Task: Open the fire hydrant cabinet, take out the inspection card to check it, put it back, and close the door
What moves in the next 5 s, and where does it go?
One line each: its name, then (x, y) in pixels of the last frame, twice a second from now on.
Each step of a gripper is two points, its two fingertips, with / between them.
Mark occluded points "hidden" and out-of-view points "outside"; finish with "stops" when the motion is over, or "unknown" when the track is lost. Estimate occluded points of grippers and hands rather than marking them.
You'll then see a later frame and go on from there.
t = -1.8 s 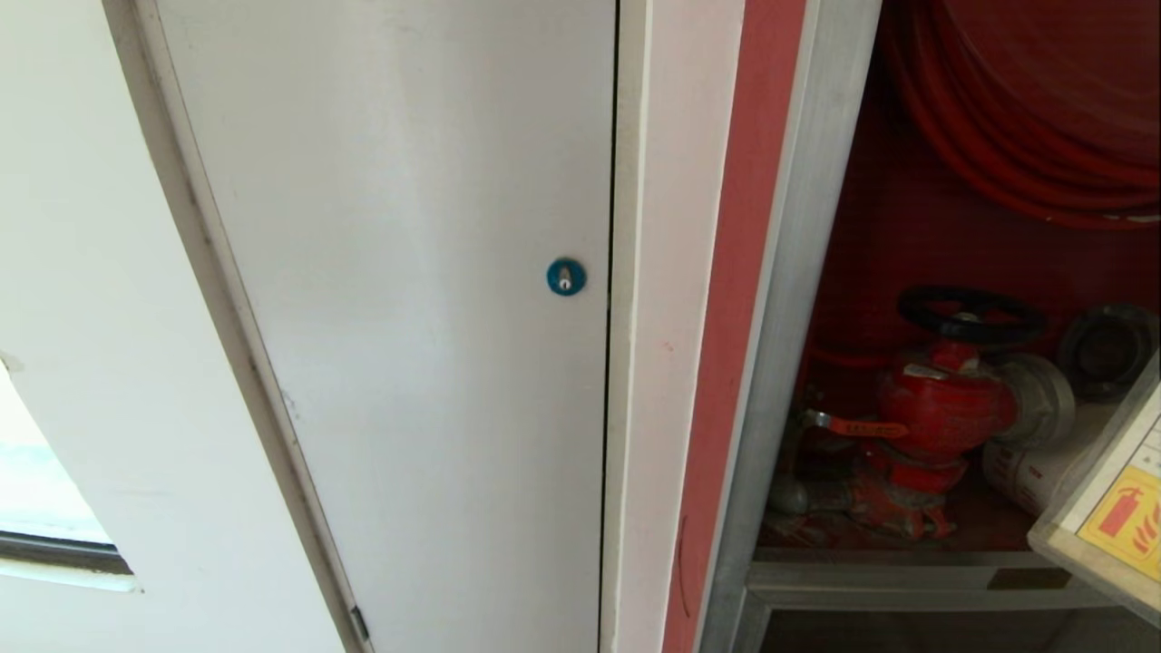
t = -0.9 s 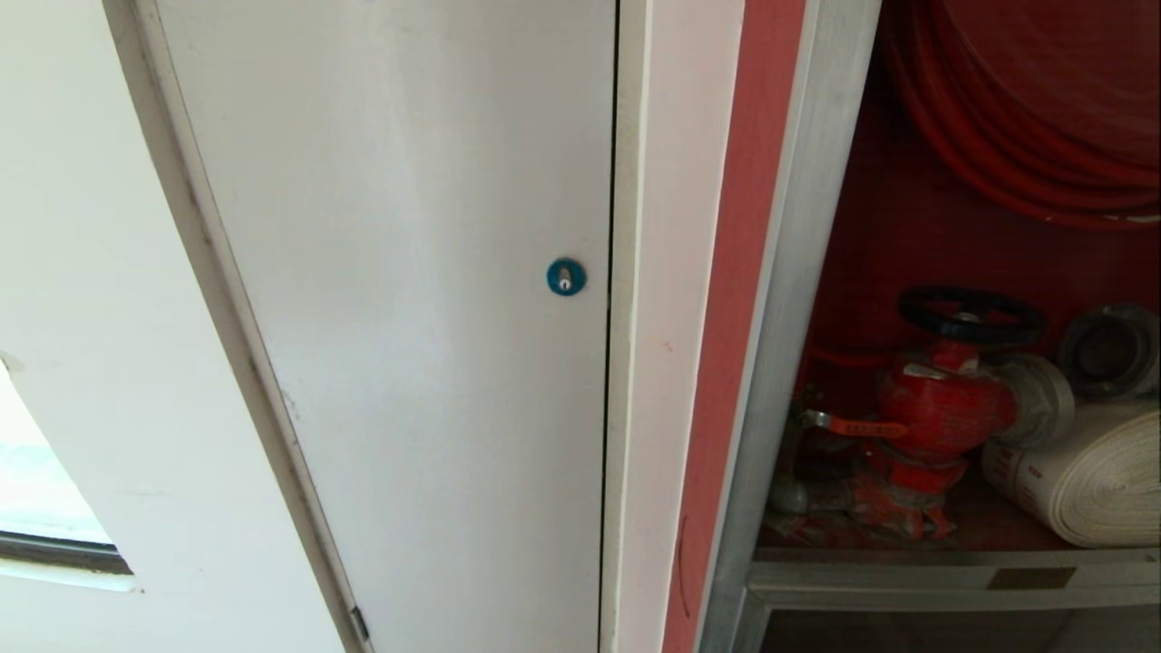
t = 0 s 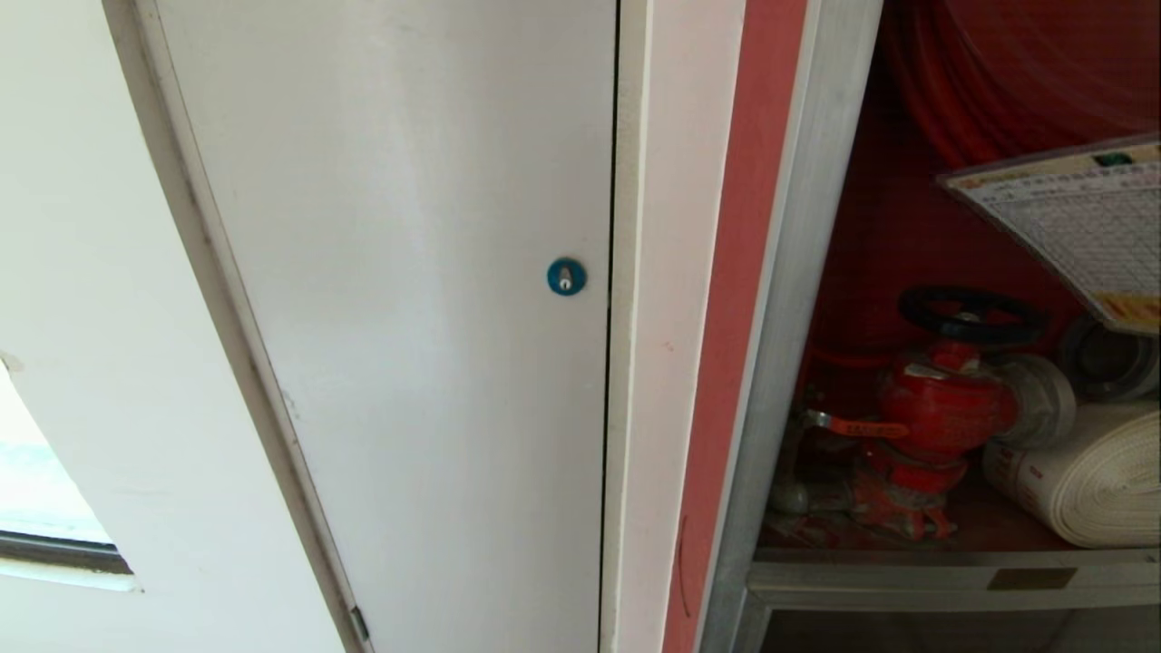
laminated inspection card: (1103, 227) (1112, 254) (1078, 249) (1064, 261) (1050, 273) (1032, 279) (1010, 282) (996, 295) (994, 308) stops
right gripper: outside outside outside outside (1134, 274)/(1134, 285) (1112, 279)/(1112, 290) (1074, 288)/(1074, 299) (1054, 302)/(1055, 315) (1054, 304)/(1057, 337) (1090, 301)/(1092, 362) (1128, 308)/(1128, 375)

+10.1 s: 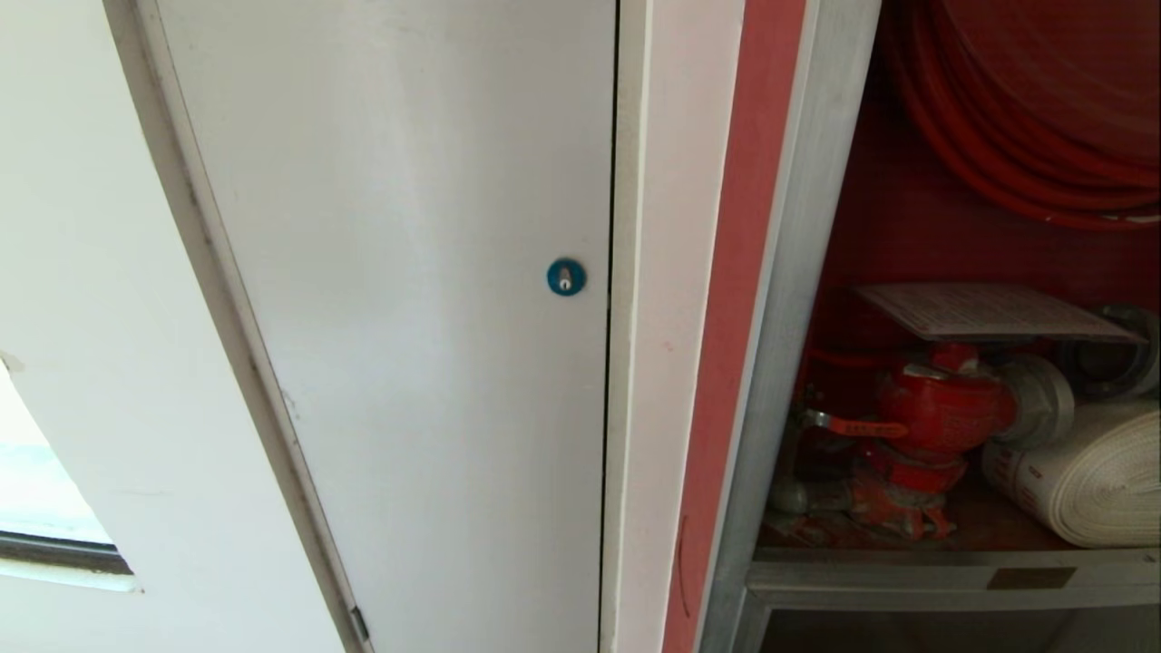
laminated inspection card: (996, 312) (996, 312) (996, 312) (996, 312) (981, 305) (952, 291) (899, 267) (852, 248) (822, 237) stops
frosted glass cabinet door: hidden hidden hidden hidden hidden hidden (1146, 421) (1135, 381) (1119, 330) (1115, 312) (1116, 312)

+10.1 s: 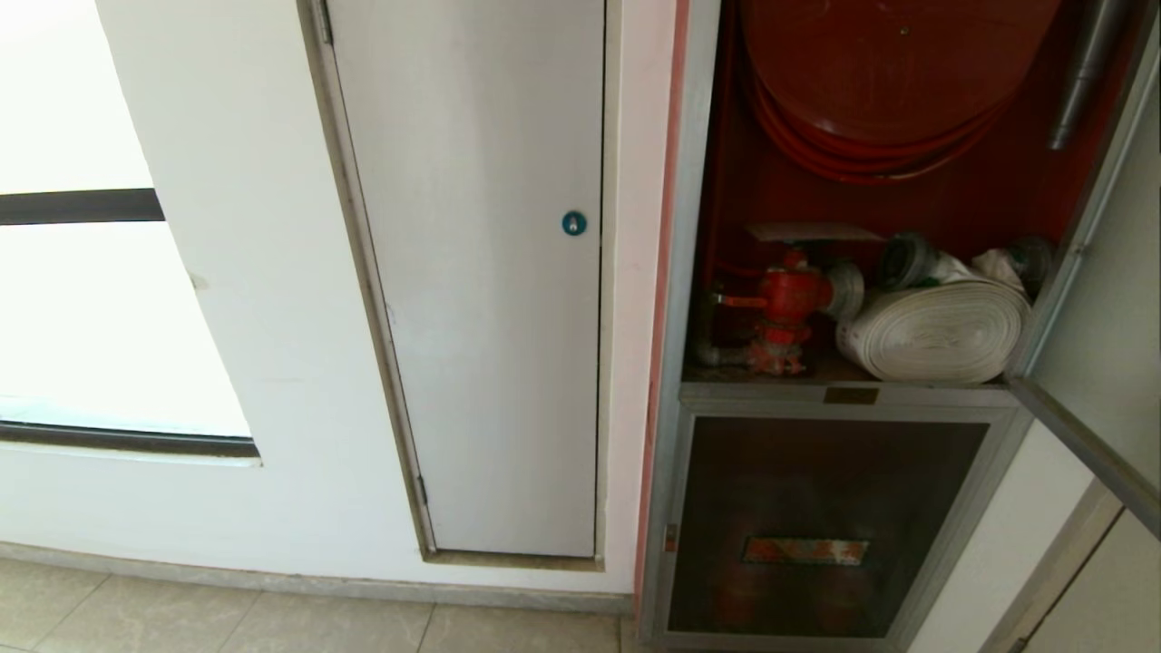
frosted glass cabinet door: (1116, 312) (1116, 312) (1116, 315) (1116, 322) (1114, 329) (1105, 318) (1094, 305) (1014, 234) (954, 200) (926, 190) (920, 187)
right gripper: outside outside outside outside outside outside outside (951, 230)/(947, 243) (909, 220)/(905, 232) (867, 224)/(864, 234) outside

